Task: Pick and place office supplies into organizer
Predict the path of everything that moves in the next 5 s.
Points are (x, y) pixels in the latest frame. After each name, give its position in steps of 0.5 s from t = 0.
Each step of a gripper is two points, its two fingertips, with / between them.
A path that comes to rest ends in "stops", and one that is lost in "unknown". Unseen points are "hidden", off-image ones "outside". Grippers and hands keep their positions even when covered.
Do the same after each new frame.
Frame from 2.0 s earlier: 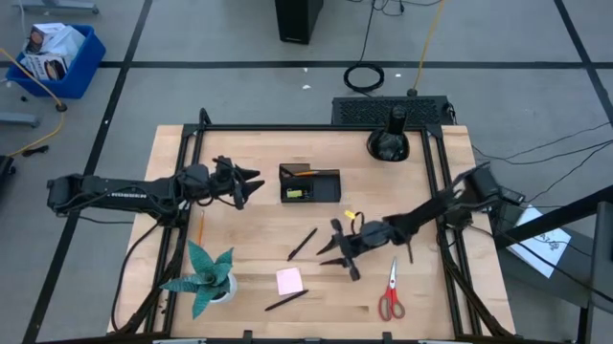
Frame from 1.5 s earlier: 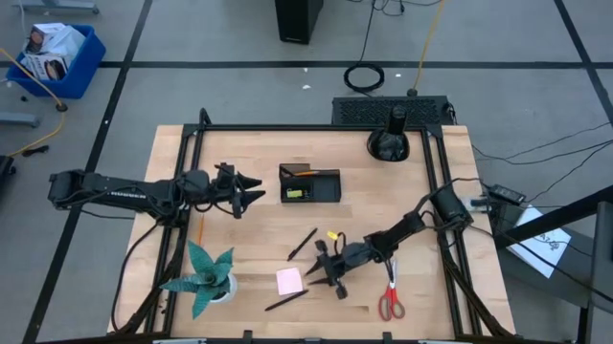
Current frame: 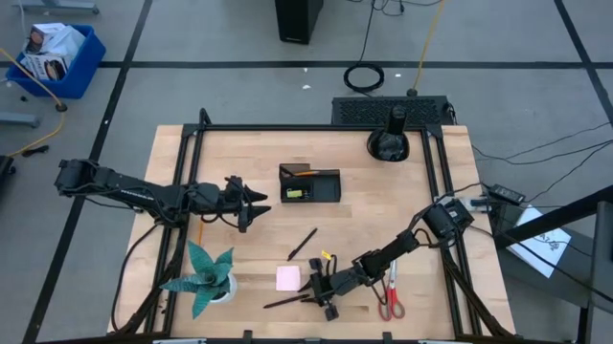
black pen: (286, 301) (286, 299) (286, 296) (288, 278) (289, 259) (285, 247) (284, 237) stops
robot's left gripper: (269, 197)/(271, 208) (269, 197)/(271, 207) (270, 196)/(272, 207) (270, 214)/(269, 222) (270, 226)/(270, 231) (276, 233)/(276, 238) (276, 237)/(275, 242) stops
robot's right gripper: (301, 298)/(299, 291) (301, 295)/(300, 293) (299, 294)/(299, 292) (308, 274)/(307, 272) (305, 261)/(304, 258) (298, 245)/(297, 243) (294, 236)/(294, 234) stops

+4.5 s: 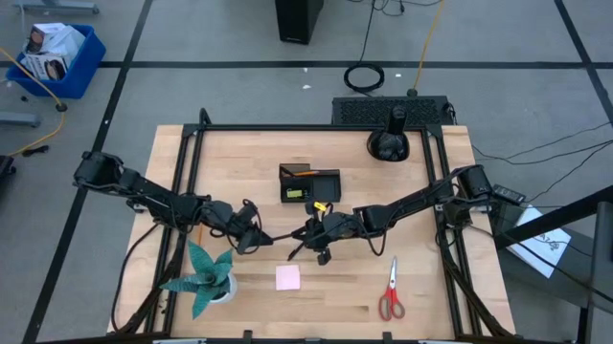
black pen: (281, 237) (281, 233) (282, 229) (284, 222) (285, 218) (286, 218) (286, 219) (286, 218) (286, 217) (286, 215) (288, 210)
robot's left gripper: (273, 242)/(273, 243) (274, 240)/(274, 241) (278, 234)/(278, 235) (278, 226)/(278, 228) (280, 225)/(279, 227) (280, 226)/(280, 228) (281, 225)/(280, 227) (281, 224)/(281, 226) (281, 224)/(281, 226) (281, 219)/(281, 225) (280, 213)/(281, 226)
robot's right gripper: (292, 236)/(291, 233) (295, 237)/(294, 230) (312, 245)/(311, 237) (331, 232)/(330, 223) (324, 219)/(324, 205) (305, 213)/(305, 199) (296, 211)/(296, 197) (296, 211)/(295, 203) stops

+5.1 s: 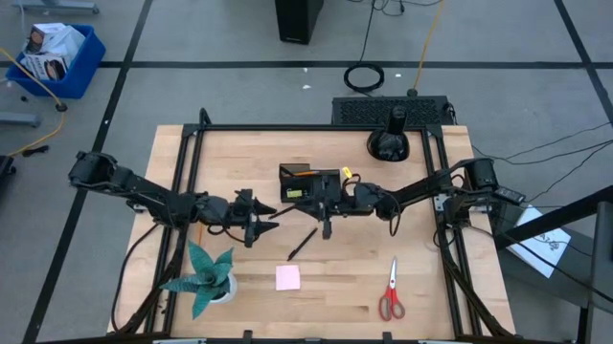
black pen: (288, 209) (302, 192) (304, 165) (301, 163) (296, 170) (293, 173) stops
robot's right gripper: (295, 205)/(295, 203) (300, 184)/(301, 182) (303, 160)/(304, 159) (304, 156)/(305, 154) (300, 165)/(301, 163) (291, 169)/(294, 162) (294, 204)/(293, 193) (314, 236)/(312, 228) (319, 235)/(316, 227) (314, 232)/(311, 225) (310, 236)/(307, 229)

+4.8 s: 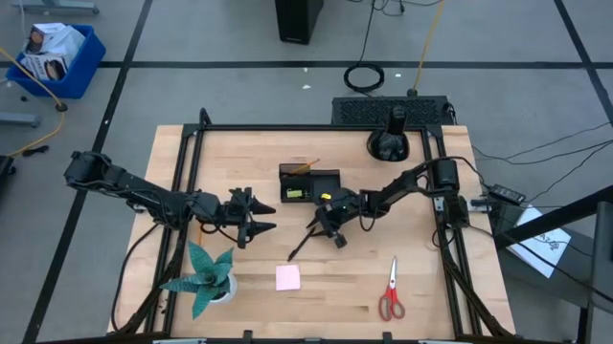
black pen: (302, 245) (298, 241) (297, 244) (292, 242) (287, 233) (285, 224) (283, 214) (282, 209) (282, 207) (282, 205) (283, 194)
robot's left gripper: (277, 212)/(276, 225) (277, 211)/(277, 225) (278, 210)/(276, 224) (277, 207)/(276, 220) (276, 198)/(275, 212) (276, 203)/(275, 217) (276, 202)/(276, 215) (275, 198)/(276, 211) (275, 201)/(276, 207) stops
robot's right gripper: (309, 235)/(306, 228) (312, 237)/(311, 234) (309, 240)/(308, 238) (304, 239)/(304, 237) (299, 232)/(298, 230) (297, 219)/(296, 217) (296, 210)/(296, 208) (296, 209)/(296, 207) (296, 209)/(296, 207) (296, 209)/(296, 206) (301, 207)/(301, 199)

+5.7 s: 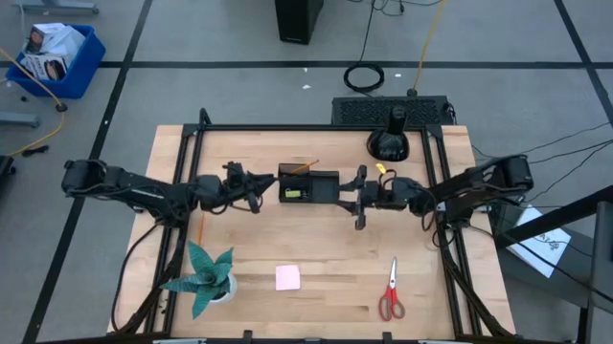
black pen: (284, 179) (282, 166) (280, 161) (287, 169) stops
robot's left gripper: (275, 176)/(276, 178) (276, 159)/(278, 161) (275, 156)/(277, 158) (285, 165)/(287, 167) (289, 163)/(294, 168) (290, 163)/(296, 173) (288, 197)/(287, 211) (284, 212)/(280, 228) (282, 206)/(282, 223) (294, 196)/(296, 213) (288, 185)/(292, 202)
robot's right gripper: (330, 199)/(330, 189) (332, 205)/(332, 195) (332, 205)/(332, 195) (332, 205)/(332, 195) (331, 206)/(332, 196) (336, 224)/(334, 213) (347, 257)/(344, 246) (354, 272)/(349, 262) (351, 261)/(351, 253) (355, 266)/(358, 260) (378, 289)/(383, 287)

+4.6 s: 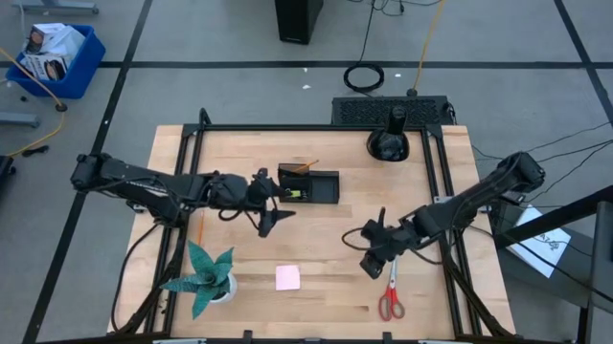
red-handled scissors: (392, 294) (392, 294) (392, 294) (388, 292) (382, 289) (376, 286) (362, 270) (339, 239) (323, 230) (337, 229) (357, 224)
robot's left gripper: (294, 194)/(296, 212) (288, 183)/(292, 199) (286, 174)/(292, 190) (287, 174)/(292, 190) (287, 175)/(292, 190) (286, 175)/(291, 191) (284, 177)/(289, 192) (284, 179)/(289, 194) (291, 197)/(293, 216) (286, 198)/(290, 216) (291, 192)/(297, 211)
robot's right gripper: (362, 265)/(365, 260) (383, 297)/(387, 295) (382, 323)/(387, 321) (380, 316)/(385, 314) (378, 313)/(383, 311) (376, 308)/(377, 307) (360, 285)/(360, 284) (340, 258)/(341, 257) (317, 248)/(317, 247) (331, 257)/(331, 256) (357, 241)/(357, 241)

